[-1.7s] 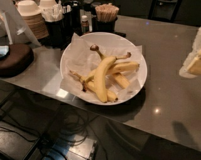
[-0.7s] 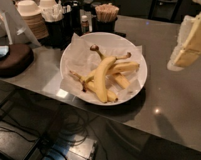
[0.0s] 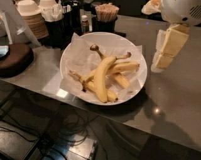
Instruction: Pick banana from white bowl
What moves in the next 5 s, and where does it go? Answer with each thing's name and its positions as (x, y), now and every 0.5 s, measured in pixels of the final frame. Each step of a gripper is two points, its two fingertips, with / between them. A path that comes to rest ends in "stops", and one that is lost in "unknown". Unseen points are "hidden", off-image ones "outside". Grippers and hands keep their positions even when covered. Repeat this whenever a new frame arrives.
robot gripper: (155, 69)/(144, 11) (127, 82)/(119, 26) (99, 95)/(94, 41) (77, 100)/(73, 49) (80, 100)/(77, 49) (88, 93)/(87, 46) (97, 86)/(96, 42) (102, 81)/(103, 41) (103, 83)/(103, 44) (102, 84)/(102, 48) (99, 80)/(100, 54)

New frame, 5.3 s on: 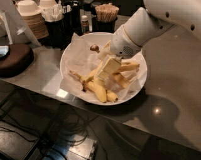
robot gripper: (98, 78)/(99, 58) (98, 76)/(99, 59) (98, 76)/(99, 59) (98, 76)/(99, 59) (98, 76)/(99, 59) (99, 78)/(100, 56) (103, 86)/(104, 47) (108, 84)/(109, 48) (108, 83)/(109, 51) (107, 80)/(108, 54) (106, 76)/(107, 58)

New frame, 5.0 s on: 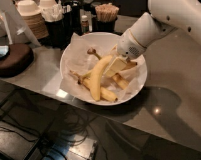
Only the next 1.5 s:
curved yellow banana: (100, 73) (96, 70) (95, 62) (96, 56)
robot gripper: (106, 76)/(107, 58) (105, 70)/(107, 56) (107, 62)/(109, 49) (109, 56)/(111, 41)

